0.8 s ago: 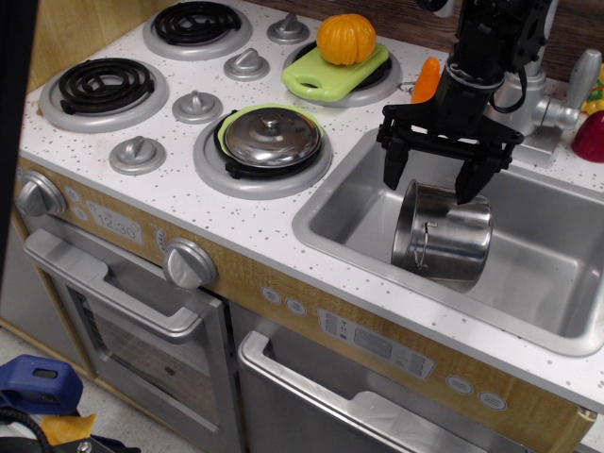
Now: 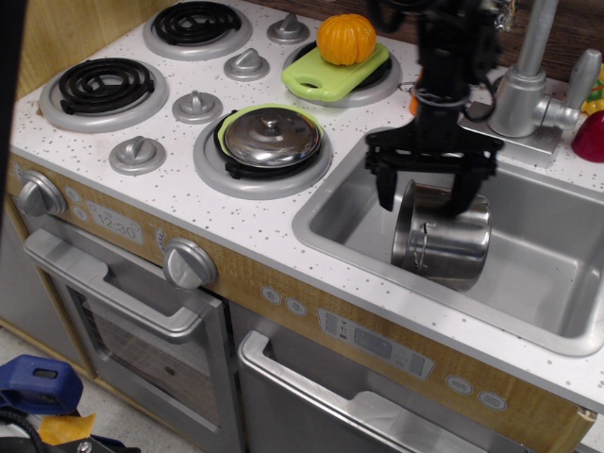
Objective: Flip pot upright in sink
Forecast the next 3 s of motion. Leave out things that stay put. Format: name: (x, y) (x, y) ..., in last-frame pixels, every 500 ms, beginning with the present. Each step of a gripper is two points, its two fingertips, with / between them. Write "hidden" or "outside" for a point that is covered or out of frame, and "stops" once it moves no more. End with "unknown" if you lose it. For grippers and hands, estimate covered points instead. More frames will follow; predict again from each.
stainless steel pot: (442, 236) (442, 237) (443, 237) (444, 236) (423, 230) (413, 224) (422, 223)
black robot gripper: (387, 210)/(454, 214) (389, 219)/(452, 206) (403, 223)/(460, 197) (439, 214)/(472, 197) (453, 208)/(465, 203) (459, 209)/(471, 209) (453, 202)/(473, 201)

